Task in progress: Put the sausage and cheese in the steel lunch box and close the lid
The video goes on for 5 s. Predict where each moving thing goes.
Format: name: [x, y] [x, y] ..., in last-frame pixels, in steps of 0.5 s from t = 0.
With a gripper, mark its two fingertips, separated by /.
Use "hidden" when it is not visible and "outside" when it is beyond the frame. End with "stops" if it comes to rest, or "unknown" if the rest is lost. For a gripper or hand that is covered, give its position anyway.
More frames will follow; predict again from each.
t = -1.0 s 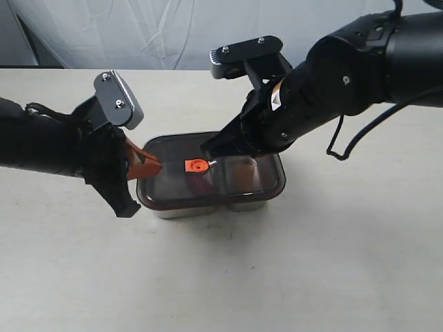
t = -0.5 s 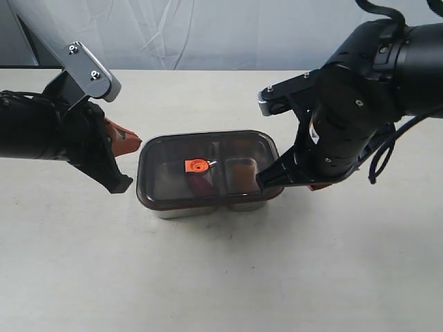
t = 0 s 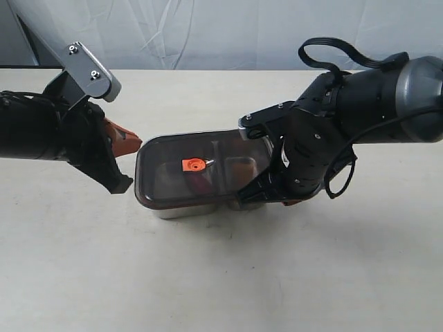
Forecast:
dark translucent lid with orange valve: [207, 169] [204, 167] [202, 164] stops
robot's left gripper: [139, 142]/[139, 142] [139, 142]/[139, 142] [138, 143]/[139, 143] [131, 130]/[132, 130] [59, 56]/[60, 56] [63, 61]/[63, 61] [67, 87]/[67, 88] [79, 102]/[80, 102] [80, 102]/[80, 102] [79, 101]/[79, 102] [148, 155]/[148, 155]
robot's right gripper: [283, 198]/[283, 198] [281, 195]/[281, 195] [279, 191]/[279, 190] [248, 198]/[248, 198] [169, 212]/[170, 211] [158, 211]/[158, 211] [163, 180]/[164, 180] [226, 107]/[226, 107] [223, 124]/[223, 124] [225, 113]/[225, 113] [243, 134]/[243, 134]

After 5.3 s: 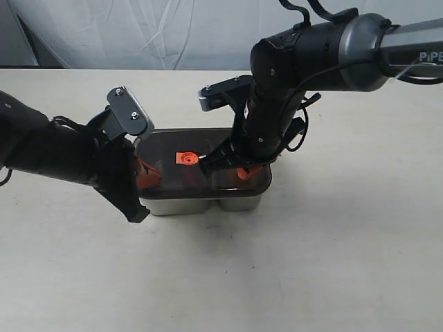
robot's left gripper: [159, 182]/[159, 182] [161, 188]/[161, 189] [146, 116]/[146, 117] outside outside outside outside stops
robot's right gripper: [242, 174]/[242, 174] [240, 173]/[240, 172] [262, 97]/[262, 97] [358, 179]/[359, 179] [354, 210]/[354, 210] [351, 208]/[352, 208] [350, 207]/[350, 207] [380, 173]/[381, 173] outside outside outside

